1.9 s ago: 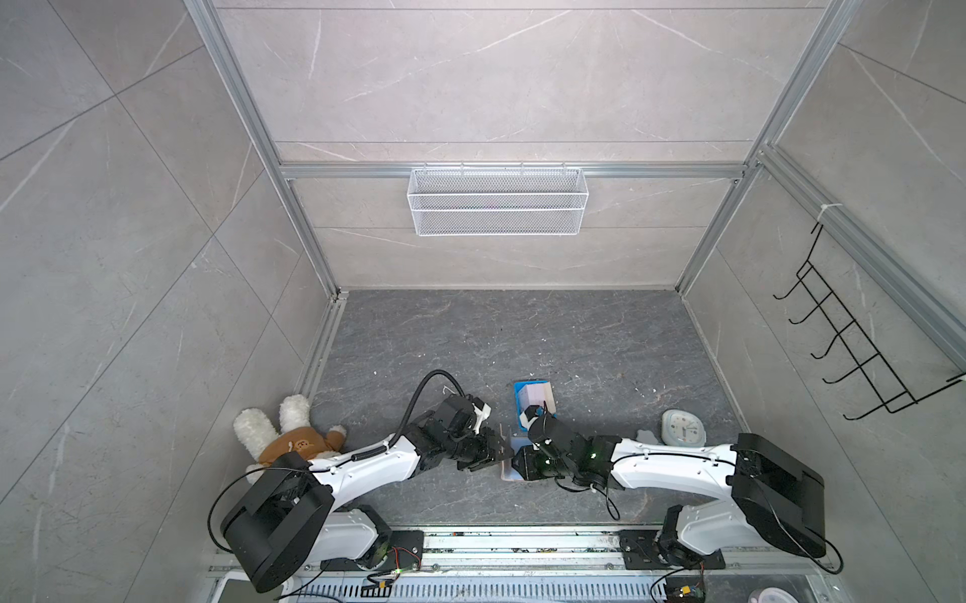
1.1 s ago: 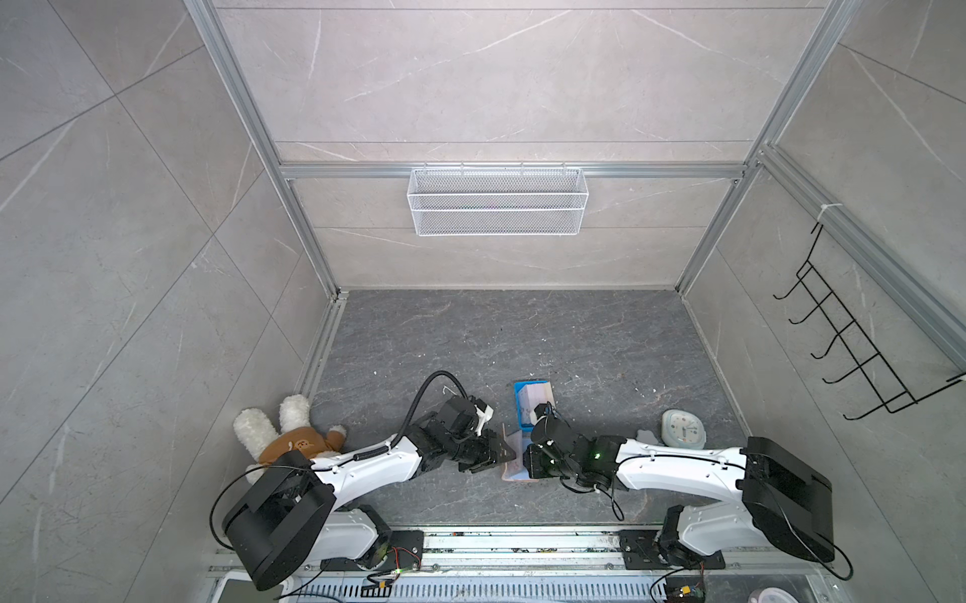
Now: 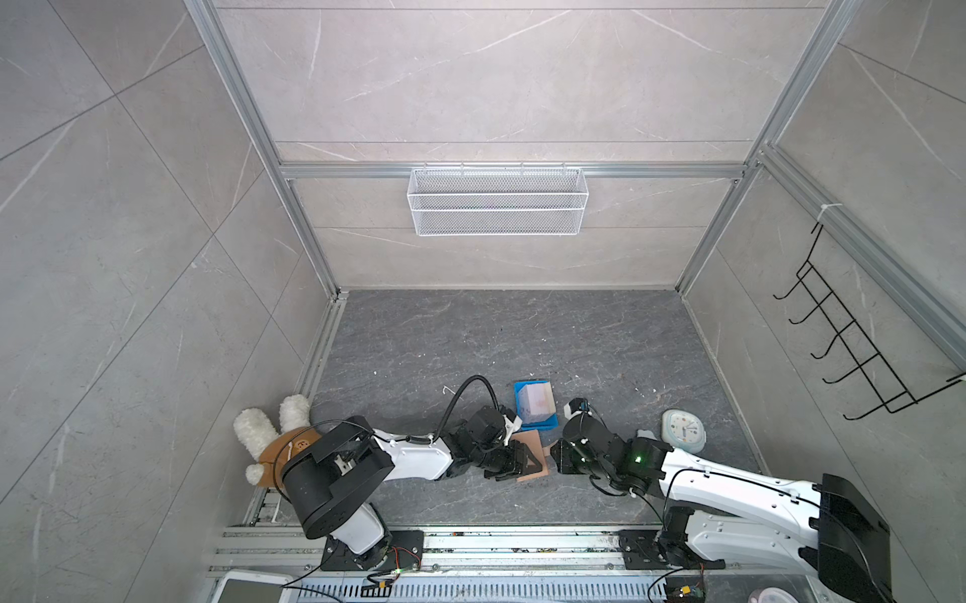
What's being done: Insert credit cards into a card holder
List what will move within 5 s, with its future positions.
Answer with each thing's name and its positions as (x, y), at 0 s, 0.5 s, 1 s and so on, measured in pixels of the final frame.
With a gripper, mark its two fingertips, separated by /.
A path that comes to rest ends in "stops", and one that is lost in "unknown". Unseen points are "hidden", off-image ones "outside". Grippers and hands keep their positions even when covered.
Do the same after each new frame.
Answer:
robot's left gripper: (527, 473)/(541, 470) (531, 473)/(542, 470) (527, 472)/(538, 469) (513, 458)/(522, 456) stops
robot's right gripper: (551, 452)/(559, 452) (538, 457)/(546, 457) (535, 457)/(541, 457) (534, 457)/(540, 457) (534, 457)/(540, 457) (534, 457)/(540, 457) (541, 455)/(547, 455) (558, 447)/(566, 448) (561, 444)/(569, 444) (553, 445)/(559, 446) (554, 444)/(557, 445)

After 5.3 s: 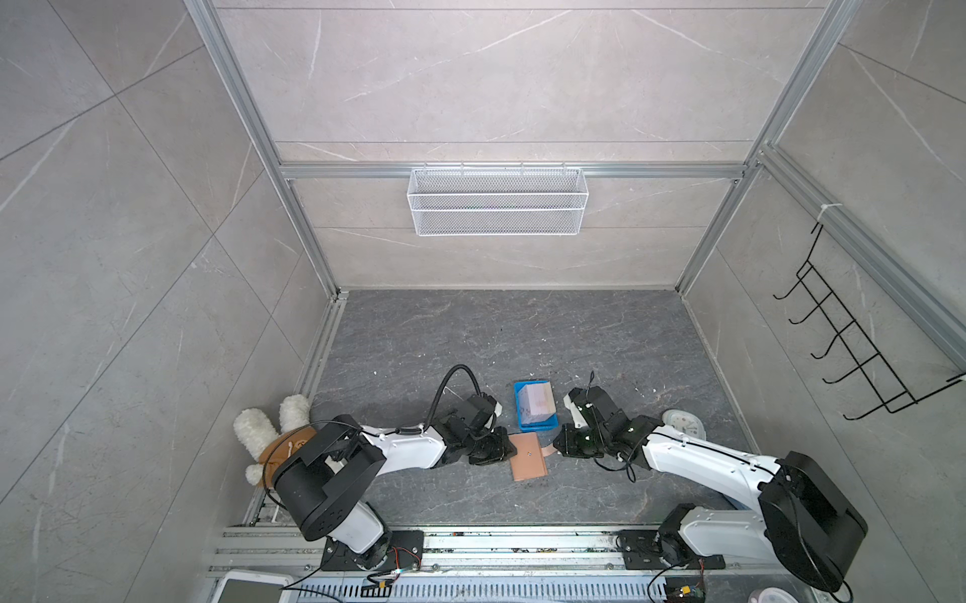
robot's right gripper: (553, 444)/(558, 445) (554, 443)/(557, 444) (555, 444)/(556, 444) (554, 445)/(554, 445) (540, 447)/(540, 447) (534, 450)/(534, 450) (530, 451)/(531, 451) stops

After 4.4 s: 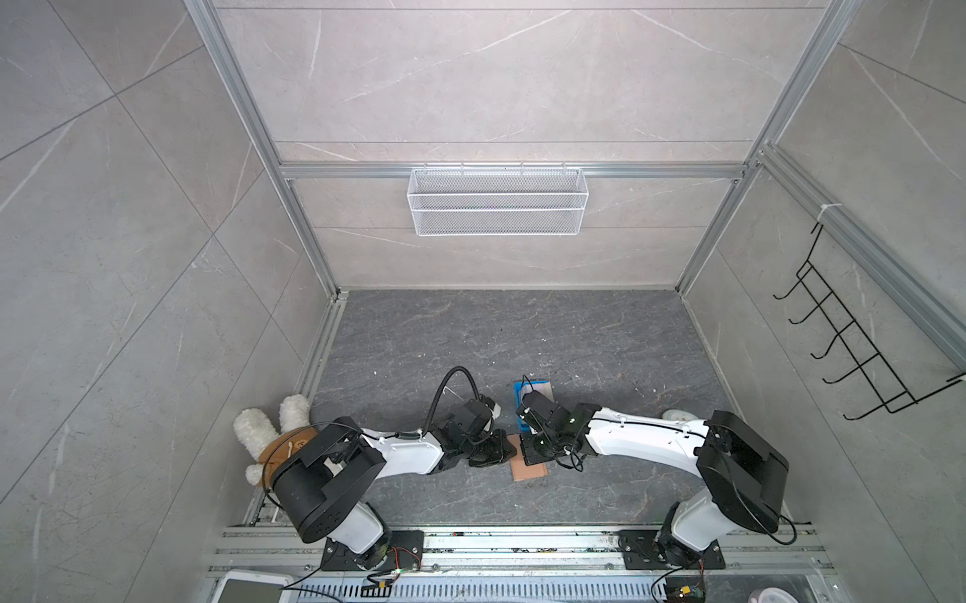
robot's right gripper: (528, 453)/(529, 453) (527, 454)/(527, 454) (525, 456)/(526, 456) (524, 455)/(528, 454) (531, 454)/(535, 453) (532, 454)/(535, 453) (532, 454)/(535, 453) (532, 455)/(535, 454) (533, 455)/(536, 454) (534, 454)/(537, 453) (542, 437)/(550, 436)

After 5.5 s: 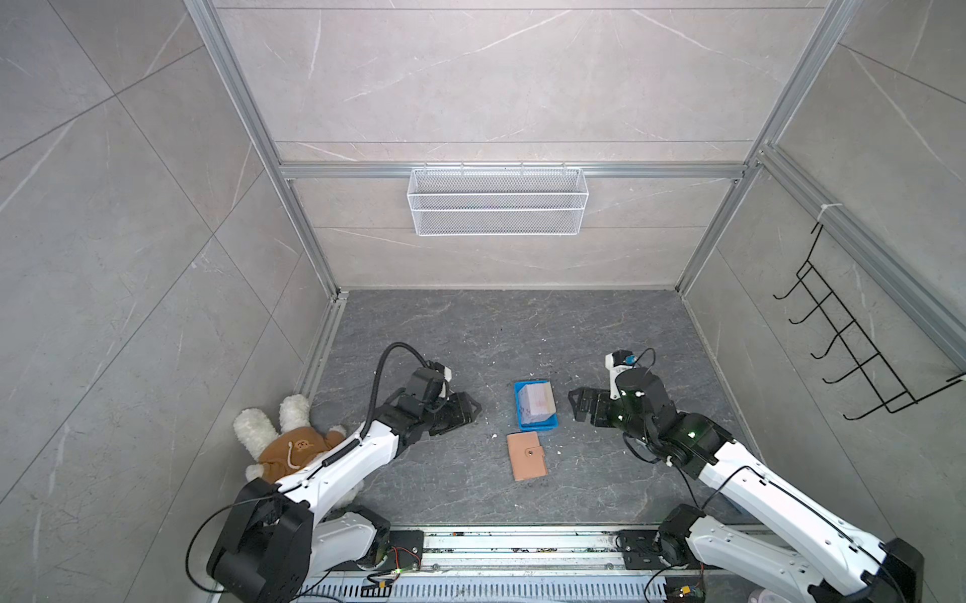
robot's left gripper: (463, 416)/(480, 408) (408, 403)/(439, 387) (373, 404)/(409, 388) (357, 392)/(395, 383) (365, 380)/(401, 375) stops
robot's right gripper: (570, 395)/(606, 397) (622, 365)/(660, 379) (644, 364)/(681, 380) (639, 362)/(676, 374) (630, 366)/(667, 374) (624, 368)/(661, 375) (624, 366)/(661, 373) (612, 366)/(648, 368) stops

